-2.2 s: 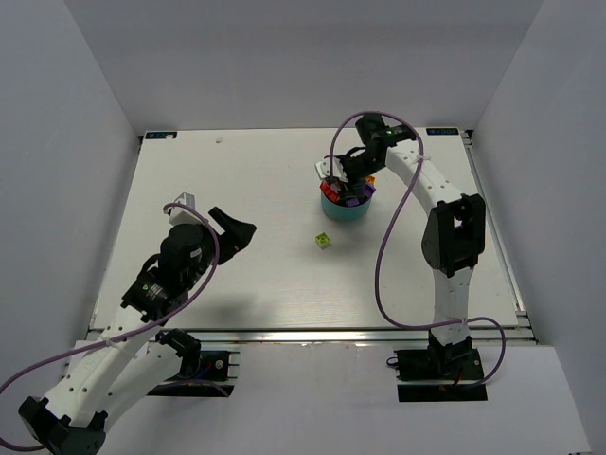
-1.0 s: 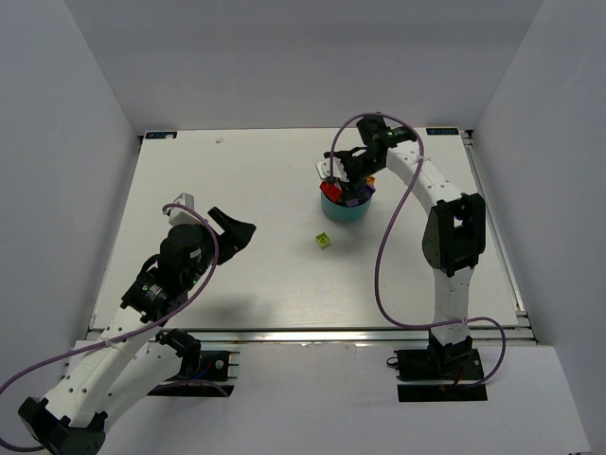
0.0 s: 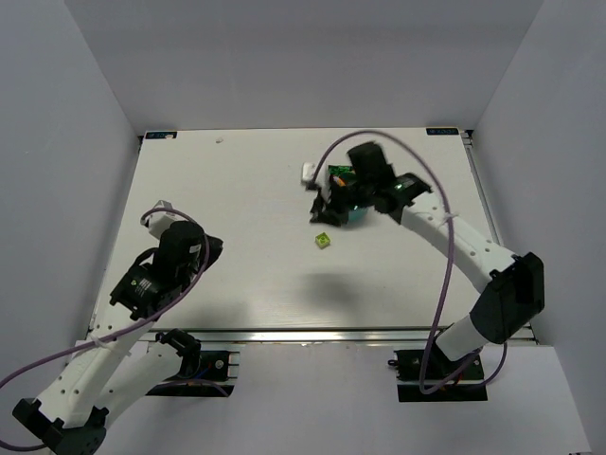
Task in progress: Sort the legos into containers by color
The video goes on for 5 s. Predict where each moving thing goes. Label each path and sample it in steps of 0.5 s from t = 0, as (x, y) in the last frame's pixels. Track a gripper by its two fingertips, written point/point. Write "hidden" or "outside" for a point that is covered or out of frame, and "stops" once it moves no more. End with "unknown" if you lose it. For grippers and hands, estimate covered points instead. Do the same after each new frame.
square lime green lego: (323, 241) (323, 241) (323, 241) (323, 241) (322, 237) (319, 211) (352, 171) (350, 172) (349, 176) hidden hidden
robot's left gripper: (217, 241)/(219, 239) (203, 264)/(213, 249) (207, 265)/(218, 249) (207, 264)/(218, 248) (208, 264)/(219, 249) (211, 261)/(221, 246) (216, 256)/(227, 241) (216, 256)/(227, 242) (216, 257)/(228, 242) (221, 252)/(224, 248) (188, 278)/(208, 252)
robot's right gripper: (310, 221)/(311, 213) (308, 255)/(322, 238) (311, 240)/(326, 226) (316, 240)/(329, 228) (317, 241)/(325, 234) (313, 221)/(317, 211) (348, 167)/(354, 162) (346, 168)/(352, 165) (345, 173)/(353, 170) (345, 171)/(353, 168) (344, 194)/(353, 169)

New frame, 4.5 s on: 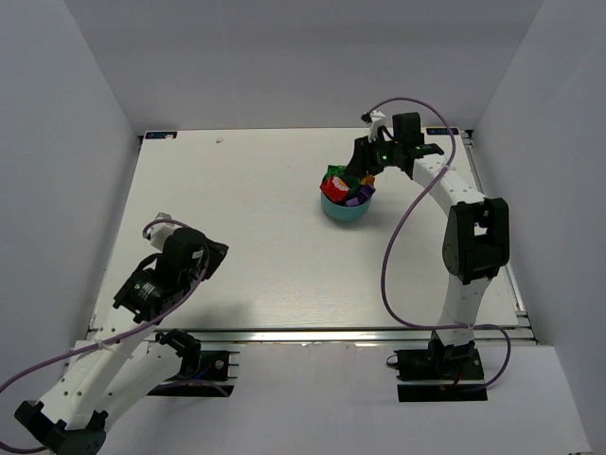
rectangular lime green lego: hidden (176, 286) (176, 286) (176, 286) (176, 286) (176, 286) (184, 274) (206, 242) (270, 202) (276, 194) (278, 191)
robot's left gripper: (219, 253)/(225, 246) (191, 277)/(212, 251) (163, 265)/(190, 253) (167, 269)/(195, 259) (159, 293)/(185, 277) (167, 301)/(185, 277) (174, 292)/(183, 277) (215, 239)/(222, 224) (273, 204)/(275, 188) (283, 191)/(282, 175) (282, 192)/(280, 176)
robot's right gripper: (345, 172)/(354, 168) (345, 191)/(354, 166) (342, 205)/(349, 181) (327, 224)/(327, 199) (316, 255)/(307, 231) (320, 258)/(312, 235) (322, 260)/(314, 237) (311, 239)/(314, 224) (281, 193)/(292, 189) (278, 186)/(289, 183) (275, 185)/(280, 183)

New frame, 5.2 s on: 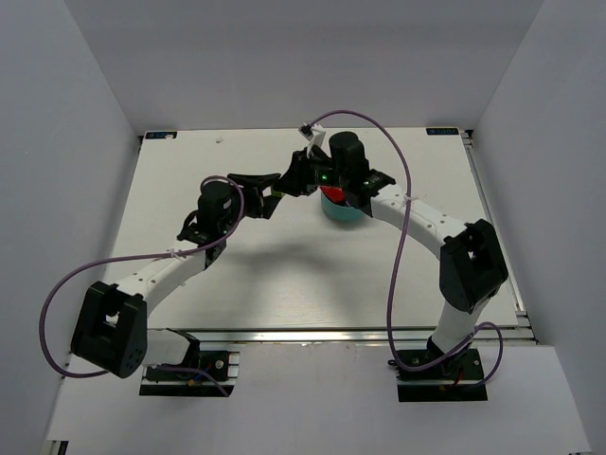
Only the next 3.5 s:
rectangular lime green lego: (278, 191) (305, 185) (332, 180) (353, 176) (351, 181) stops
robot's left gripper: (282, 193)/(280, 175) (260, 197)/(263, 169) (237, 213)/(246, 187) (231, 226)/(241, 201) (231, 227)/(241, 201) (226, 228)/(239, 204) (217, 219)/(236, 200) (210, 217)/(230, 202)
robot's right gripper: (275, 185)/(280, 183) (317, 174)/(323, 169) (349, 172)/(355, 167) (349, 174)/(355, 170) (344, 175)/(357, 167) (342, 165)/(363, 149) (363, 181)/(388, 164) (384, 197)/(414, 187)

